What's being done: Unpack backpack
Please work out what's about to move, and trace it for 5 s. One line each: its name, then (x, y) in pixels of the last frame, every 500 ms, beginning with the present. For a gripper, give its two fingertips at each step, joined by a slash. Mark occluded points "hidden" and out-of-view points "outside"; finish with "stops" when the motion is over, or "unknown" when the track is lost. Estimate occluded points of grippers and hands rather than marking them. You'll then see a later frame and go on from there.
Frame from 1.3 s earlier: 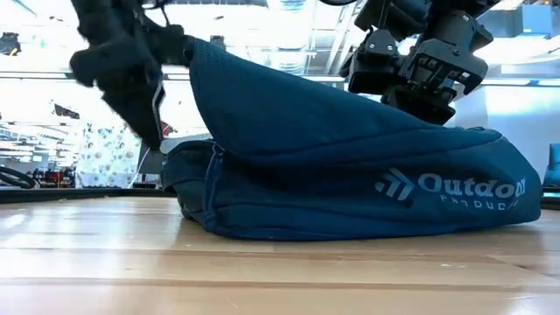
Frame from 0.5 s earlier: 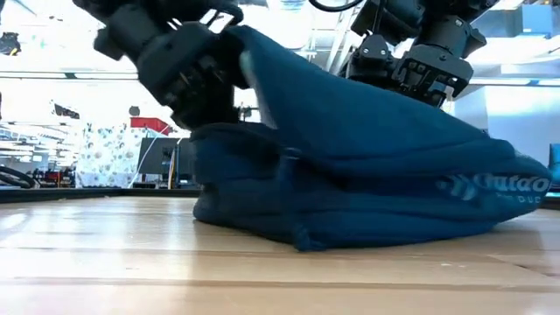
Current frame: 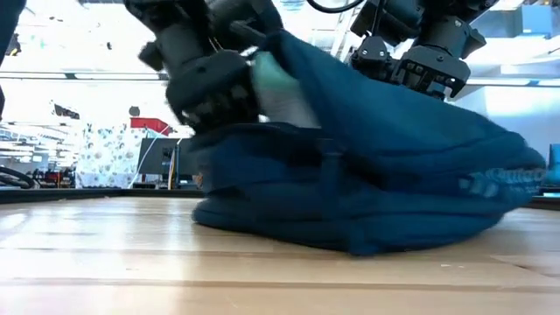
dark blue zippered bag: (361, 164) (352, 163) (343, 161) (334, 159) stops
green and white mesh pouch: (287, 101) (284, 93) (281, 85) (278, 77) stops
left gripper: (247, 166)/(257, 161) (256, 159)/(266, 155) (266, 152)/(275, 148) (276, 144)/(284, 142) (279, 143)/(287, 141) (282, 142)/(291, 140) (285, 142)/(293, 139) (286, 142)/(295, 139) (288, 142)/(297, 139) (284, 138)/(293, 136) (275, 133)/(286, 130)
right gripper: (400, 157)/(409, 159) (392, 159)/(401, 161) (384, 160)/(393, 162) (376, 162)/(385, 164) (376, 162)/(384, 164) (375, 162)/(384, 164) (374, 162)/(383, 164) (374, 162)/(383, 164) (374, 162)/(383, 164) (377, 163)/(386, 165) (381, 165)/(390, 166)

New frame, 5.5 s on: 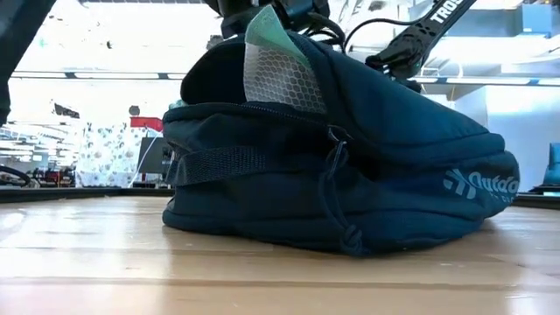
dark blue zippered bag: (333, 159) (350, 169) (378, 168) (402, 159) (409, 156) (421, 162) (438, 169) (446, 172) (449, 172) (455, 172) (459, 168)
green and white mesh pouch: (283, 79) (260, 117) (295, 124) (373, 94) (404, 79) (325, 109) hidden hidden hidden (313, 129) (326, 122)
left gripper: (267, 127)/(278, 124) (231, 128)/(250, 132) (194, 76)/(211, 78) (188, 69)/(197, 68) (244, 50)/(251, 47) (275, 118)/(287, 112) (267, 99)/(277, 94) (251, 112)/(260, 107) (267, 144)/(278, 138) (297, 149)/(307, 143) (306, 153)/(316, 147)
right gripper: (385, 166)/(394, 168) (396, 161)/(404, 162) (401, 156)/(410, 156) (405, 132)/(415, 132) (407, 92)/(420, 92) (397, 125)/(426, 128) (360, 101)/(379, 103) (345, 103)/(355, 103) (353, 128)/(363, 128) (358, 140)/(368, 140) (361, 143)/(370, 143)

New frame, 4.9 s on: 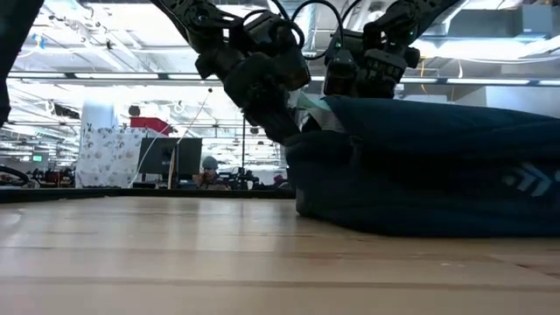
dark blue zippered bag: (459, 168) (460, 168) (461, 168) (465, 167) (467, 166) (471, 165) (466, 170) (461, 175) (460, 175) stops
green and white mesh pouch: (326, 123) (327, 122) (331, 120) (336, 120) (340, 116) (348, 111) (350, 111) hidden (314, 133) (303, 133) hidden
left gripper: (304, 155)/(315, 149) (311, 144)/(319, 139) (317, 135)/(323, 130) (320, 129)/(326, 124) (315, 105)/(321, 100) (318, 104)/(323, 99) (310, 101)/(315, 96) (298, 101)/(305, 97) (294, 117)/(305, 112) (291, 133)/(309, 123) (303, 143)/(317, 129)
right gripper: (361, 144)/(369, 144) (362, 143)/(371, 143) (364, 142)/(373, 142) (366, 139)/(375, 139) (370, 123)/(379, 123) (366, 132)/(374, 132) (368, 149)/(377, 149) (370, 160)/(378, 160) (359, 159)/(368, 160) (354, 159)/(363, 160) (354, 159)/(363, 160)

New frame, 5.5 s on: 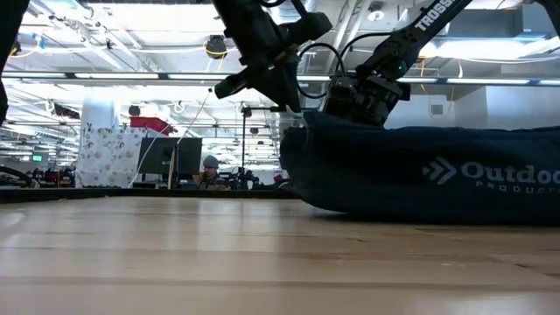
dark blue zippered bag: (455, 171) (456, 170) (457, 170) (460, 167) (451, 162) (441, 163) (438, 164) (435, 166) stops
left gripper: (294, 115)/(300, 112) (294, 115)/(300, 112) (293, 115)/(300, 112) (290, 114)/(297, 111) (281, 102)/(288, 99) (286, 91)/(293, 87) (267, 73)/(272, 69) (225, 49)/(231, 45) (193, 57)/(198, 53) (186, 60)/(192, 55) (181, 58)/(187, 53)
right gripper: (350, 154)/(359, 155) (339, 148)/(348, 150) (329, 143)/(337, 144) (324, 136)/(332, 138) (344, 141)/(353, 143) (355, 148)/(364, 149) (367, 111)/(374, 113) (385, 49)/(390, 52) (406, 27)/(409, 31) (413, 61)/(416, 66) (420, 95)/(424, 101)

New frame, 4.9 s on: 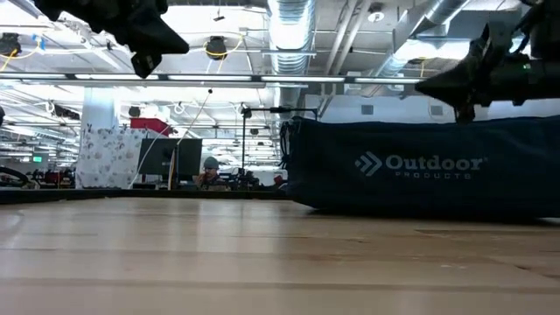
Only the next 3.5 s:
left gripper: (184, 53)/(189, 47) (173, 62)/(178, 57) (160, 61)/(164, 55) (148, 59)/(151, 54) (143, 72)/(147, 67) (146, 98)/(149, 93) stops
right gripper: (415, 85)/(418, 90) (425, 102)/(428, 108) stops

